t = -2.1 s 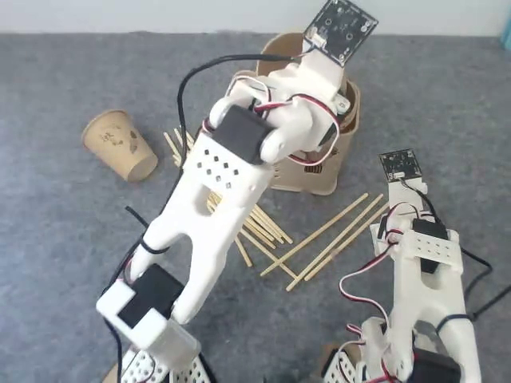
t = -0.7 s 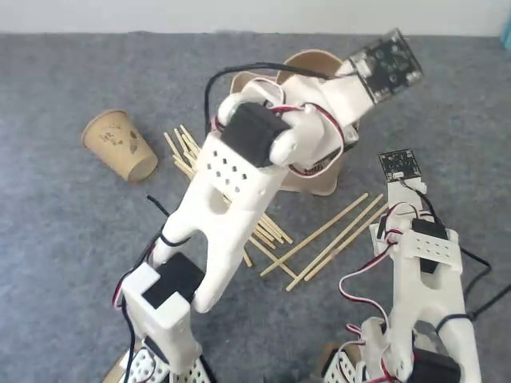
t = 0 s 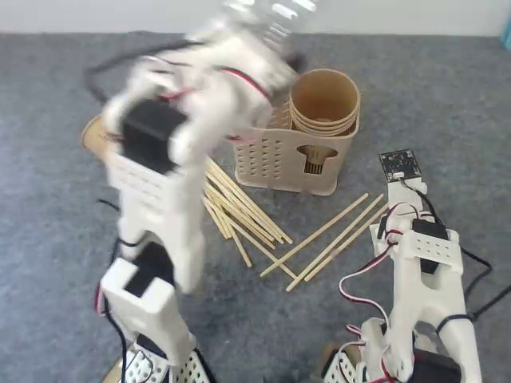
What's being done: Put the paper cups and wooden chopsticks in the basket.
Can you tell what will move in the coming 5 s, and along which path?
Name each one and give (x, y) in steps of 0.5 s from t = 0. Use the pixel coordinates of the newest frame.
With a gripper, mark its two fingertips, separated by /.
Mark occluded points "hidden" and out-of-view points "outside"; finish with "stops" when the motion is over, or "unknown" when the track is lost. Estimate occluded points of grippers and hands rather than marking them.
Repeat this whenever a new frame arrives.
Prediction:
printed brown paper cup: (120, 145) hidden (120, 145) (121, 147) (123, 149) (123, 149) (123, 149) (128, 152) (151, 165) (168, 183) (172, 193)
left gripper: (257, 68)/(299, 62) (141, 89)/(171, 78) (90, 122)/(111, 111) (98, 134)/(115, 120) (101, 133)/(117, 121) (93, 128)/(109, 118) (84, 124)/(100, 115) (100, 134)/(113, 126) (124, 150)/(130, 146) (141, 167)/(148, 164) (144, 181)/(157, 178)

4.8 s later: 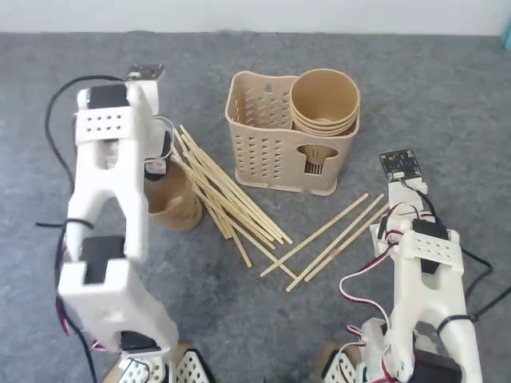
printed brown paper cup: (172, 193) (173, 194) (172, 195) (164, 192) (160, 169) (184, 89) (245, 73) (315, 73) (327, 81) (325, 98) (325, 98)
left gripper: (147, 180)/(157, 179) (140, 182)/(157, 178) (136, 185)/(155, 180) (139, 190)/(145, 188) (133, 164)/(140, 162) (150, 99)/(156, 96) (207, 86)/(213, 84) (274, 86)/(280, 86) (291, 90)/(298, 90) (263, 104)/(306, 104) (147, 147)/(187, 136)
right gripper: (385, 225)/(402, 223) (385, 225)/(402, 223) (385, 225)/(402, 223) (385, 225)/(402, 223) (385, 225)/(402, 223) (385, 225)/(402, 223) (385, 225)/(402, 223) (385, 225)/(402, 223) (385, 225)/(402, 223) (385, 228)/(402, 225) (376, 244)/(392, 236)

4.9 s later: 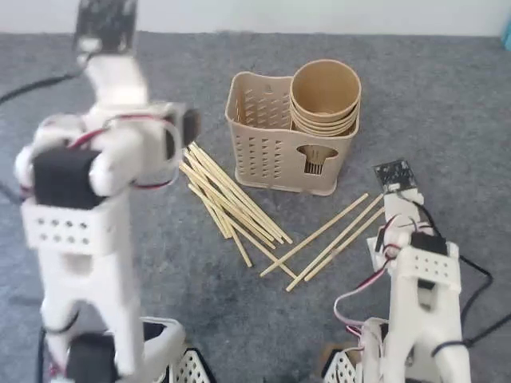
wooden chopstick: (315, 235) (315, 235) (315, 235) (315, 235) (316, 243) (310, 215) (298, 158) (286, 104) (283, 62) (288, 69) (281, 109)
wooden chopstick: (335, 243) (335, 243) (335, 243) (335, 243) (339, 248) (351, 264) (359, 274) stops
wooden chopstick: (354, 235) (354, 235) (354, 235) (354, 235) (360, 241) (366, 247) stops
wooden chopstick: (224, 204) (224, 204) (224, 204) (224, 204) (224, 205) (223, 206) (223, 206) (223, 206) (223, 206) (218, 211) (207, 223)
wooden chopstick: (243, 232) (243, 232) (243, 232) (243, 231) (242, 231) (241, 231) (241, 231) (241, 231) (241, 231) (235, 238) (220, 255)
left gripper: (155, 132)/(197, 122) (114, 206)/(145, 190) (102, 213)/(128, 195) (94, 212)/(117, 195) (87, 211)/(109, 195) (87, 209)/(109, 194) (100, 209)/(122, 194) (119, 206)/(142, 192) (137, 193)/(159, 178) (159, 181)/(179, 165) (164, 180)/(180, 166)
right gripper: (383, 238)/(401, 233) (348, 268)/(359, 249) (311, 265)/(315, 242) (298, 263)/(300, 243) (290, 261)/(289, 248) (279, 223)/(280, 215) (275, 157)/(283, 150) (286, 80)/(300, 79) (286, 28)/(299, 29) (291, 36)/(306, 34) (315, 71)/(338, 64)

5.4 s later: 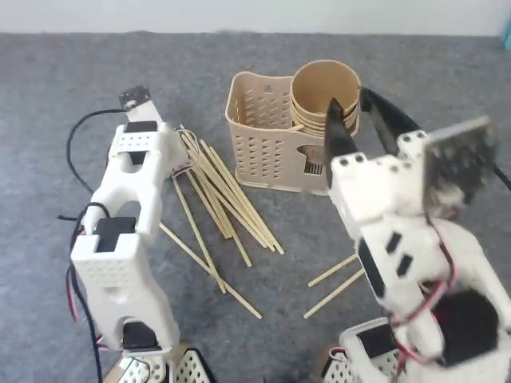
wooden chopstick: (198, 232) (196, 235) (185, 223) (163, 145) (163, 71) (238, 36) (255, 70) (273, 105) (276, 112) stops
left gripper: (168, 179)/(181, 166) (170, 179)/(176, 175) (162, 167)/(168, 164) (131, 77)/(138, 74) (127, 4)/(135, 2) (207, 7)/(219, 7) (192, 44)/(221, 39) (178, 80)/(224, 72) (157, 149)/(188, 128) (135, 198)/(167, 180) (142, 221)/(177, 200)
right gripper: (334, 99)/(363, 89) (349, 126)/(378, 112) (371, 172)/(399, 166) (369, 200)/(397, 193) (367, 223)/(396, 215) (371, 223)/(399, 217) (384, 225)/(410, 223) (398, 227)/(421, 230) (403, 221)/(426, 227) (406, 216)/(426, 225) (407, 215)/(427, 225)

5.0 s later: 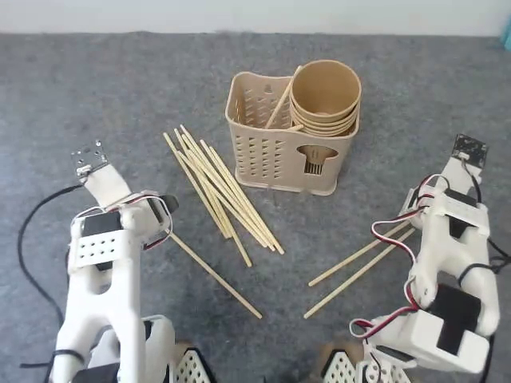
wooden chopstick: (359, 274) (365, 278) (370, 282) (373, 284) (373, 285) (373, 285) (373, 285) (375, 289) stops
wooden chopstick: (366, 248) (372, 255) (378, 263) (382, 265) (387, 257) (390, 253) (390, 253) (401, 247) (399, 203) (374, 153) (335, 98)
wooden chopstick: (208, 269) (208, 269) (208, 269) (208, 269) (208, 269) (208, 269) (190, 279) (179, 280) (160, 240) (131, 202) (96, 164)
left gripper: (142, 221)/(177, 200) (144, 226)/(179, 206) (146, 230)/(180, 212) (148, 234)/(181, 218) (152, 233)/(185, 217) (155, 231)/(180, 219) (163, 228)/(172, 223) (157, 219)/(163, 217) (131, 180)/(139, 177) (96, 152)/(104, 148) (53, 131)/(61, 126)
right gripper: (407, 215)/(427, 225) (411, 217)/(425, 224) (414, 218)/(423, 224) (416, 216)/(423, 220) (422, 203)/(430, 205) (426, 195)/(434, 197) (426, 195)/(434, 197) (435, 188)/(444, 191) (428, 142)/(438, 144) (400, 95)/(411, 96) (359, 48)/(370, 48)

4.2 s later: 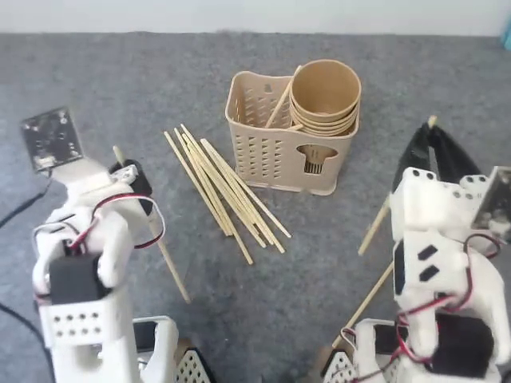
wooden chopstick: (398, 186) (358, 131) (319, 76) (296, 55) (287, 92) (273, 122) stops
wooden chopstick: (152, 224) (117, 186) (81, 149) (65, 114) (85, 82) (150, 56) (232, 57) (256, 85) (275, 108) stops
left gripper: (121, 164)/(130, 160) (78, 144)/(87, 139) (35, 123)/(44, 117) (12, 100)/(21, 93) (25, 71)/(35, 62) (94, 30)/(104, 24) (178, 14)/(198, 12) (180, 49)/(223, 43) (180, 87)/(241, 77) (172, 137)/(228, 122) (163, 178)/(214, 159)
right gripper: (425, 124)/(436, 125) (384, 76)/(394, 77) (343, 29)/(353, 29) (314, 0)/(330, 0) (319, 0)/(344, 1) (387, 73)/(413, 78) (451, 193)/(475, 202) (420, 218)/(442, 228) (396, 237)/(415, 249) stops

